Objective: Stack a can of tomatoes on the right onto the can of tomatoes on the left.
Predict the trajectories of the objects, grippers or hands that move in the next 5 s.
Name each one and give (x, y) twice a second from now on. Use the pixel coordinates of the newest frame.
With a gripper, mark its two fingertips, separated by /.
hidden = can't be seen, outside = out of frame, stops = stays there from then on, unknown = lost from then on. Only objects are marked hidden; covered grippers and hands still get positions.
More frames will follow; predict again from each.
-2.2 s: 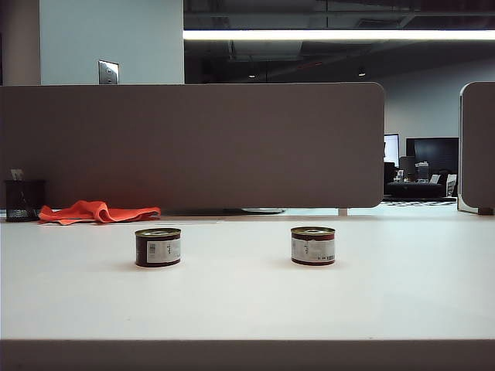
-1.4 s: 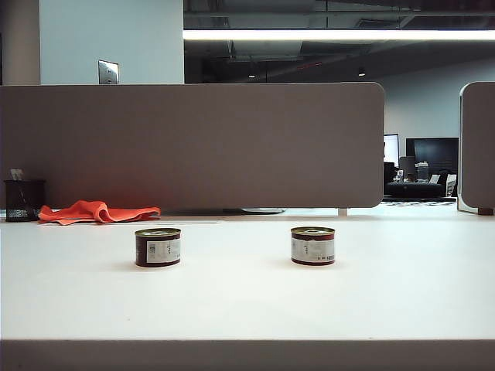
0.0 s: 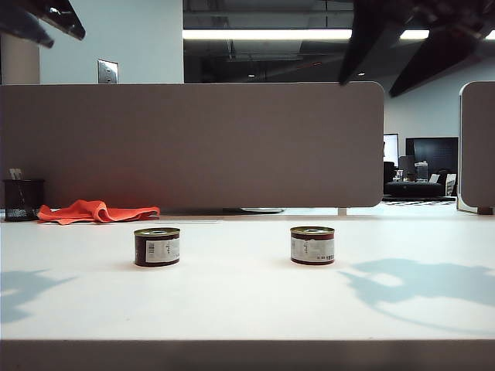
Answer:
small dark red tomato can with white label: (313, 246) (313, 246) (313, 246) (313, 246) (313, 246) (313, 246) (312, 244) (280, 203) (215, 121) (176, 175) (160, 190)
left black gripper: (52, 45)/(83, 36) (52, 42)/(83, 33) (49, 47)/(80, 39) (48, 49)/(79, 41) (47, 51)/(78, 43) (46, 52)/(78, 44) (43, 53)/(75, 46) (36, 54)/(69, 49) (23, 55)/(58, 52) stops
right black gripper: (342, 83)/(391, 95) (306, 146)/(360, 156) (295, 202)/(350, 208) (294, 228)/(350, 231) (290, 234)/(344, 237) (293, 234)/(336, 237) (294, 232)/(333, 235) (263, 191)/(302, 195) (199, 107)/(238, 116) (158, 163)/(198, 169) (141, 178)/(183, 184)

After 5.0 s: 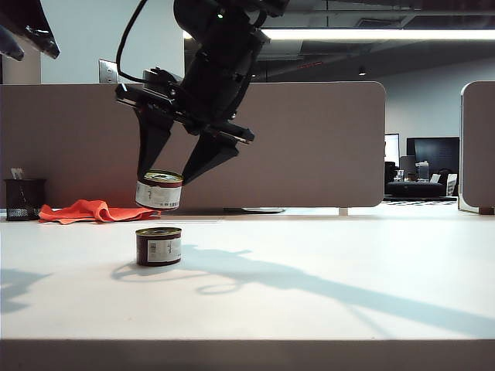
small dark red tomato can with white label: (159, 190) (159, 207) (159, 217) stops
left black gripper: (21, 58)/(56, 56) (21, 58)/(56, 56) (21, 58)/(56, 56) (21, 57)/(54, 56) (23, 53)/(44, 56) (13, 45)/(25, 45) (2, 37)/(8, 32) outside outside outside outside
right black gripper: (141, 179)/(183, 184) (138, 176)/(183, 183) (173, 142)/(204, 147) (258, 77)/(264, 77) (337, 59)/(342, 60) (410, 48)/(415, 49) (463, 42)/(467, 44) outside outside outside outside

